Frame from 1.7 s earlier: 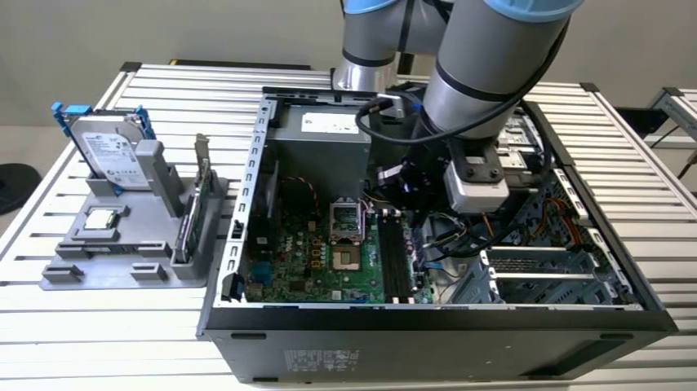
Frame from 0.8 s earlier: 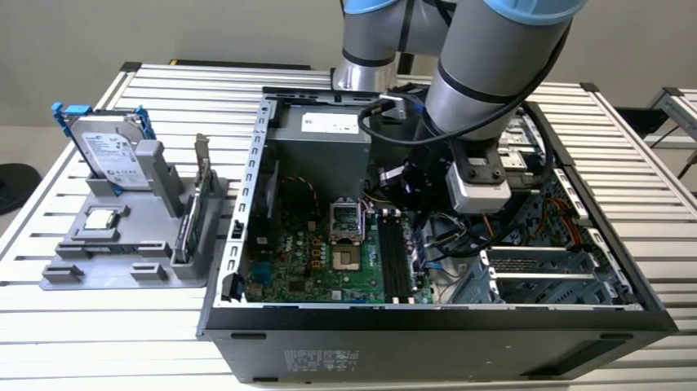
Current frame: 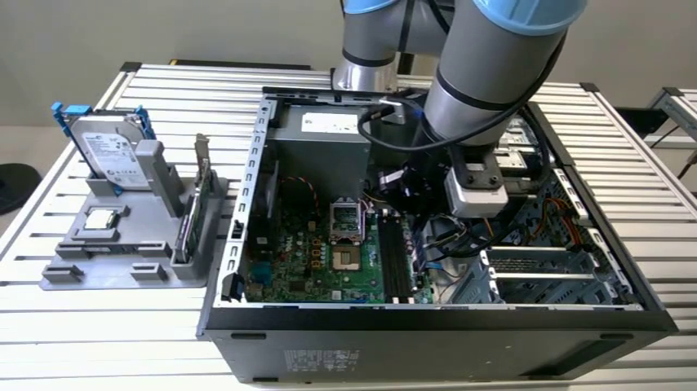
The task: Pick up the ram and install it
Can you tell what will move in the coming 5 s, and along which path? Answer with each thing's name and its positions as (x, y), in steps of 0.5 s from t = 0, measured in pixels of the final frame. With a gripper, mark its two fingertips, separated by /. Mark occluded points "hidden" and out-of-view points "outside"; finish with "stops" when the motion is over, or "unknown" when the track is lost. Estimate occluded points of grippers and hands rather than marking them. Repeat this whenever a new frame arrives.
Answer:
RAM stick: (417, 243) (416, 245) (416, 246) (415, 248) (413, 249) (413, 250) (412, 251) stops
gripper: (415, 225)/(415, 225) (415, 226)/(415, 226) (414, 228)/(414, 228) (413, 230)/(413, 230) (412, 234)/(412, 234) (411, 236)/(411, 236) (411, 238)/(411, 238) (411, 239)/(411, 239) (411, 240)/(411, 240) stops

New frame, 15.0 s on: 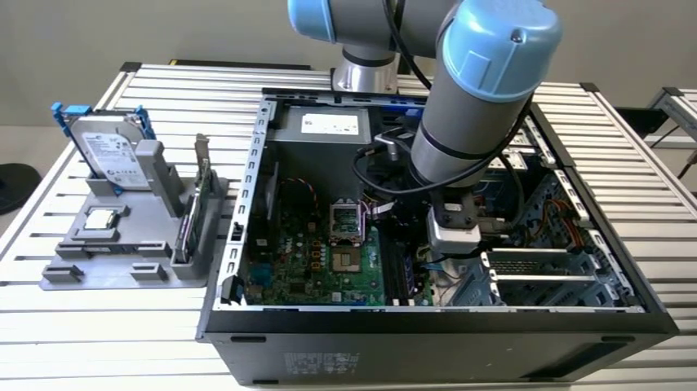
gripper: (408, 251)/(408, 251) (408, 251)/(408, 251) (407, 251)/(407, 251) (407, 253)/(407, 253) (407, 252)/(407, 252) (407, 252)/(407, 252) (407, 252)/(407, 252) (380, 247)/(438, 248) (378, 247)/(439, 248) (380, 242)/(441, 244) (381, 235)/(445, 237)

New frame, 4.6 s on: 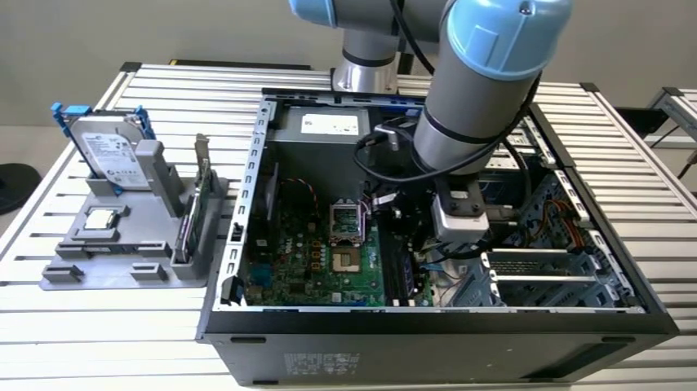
gripper: (380, 241)/(442, 242) (382, 234)/(445, 236) (412, 238)/(412, 238) stops

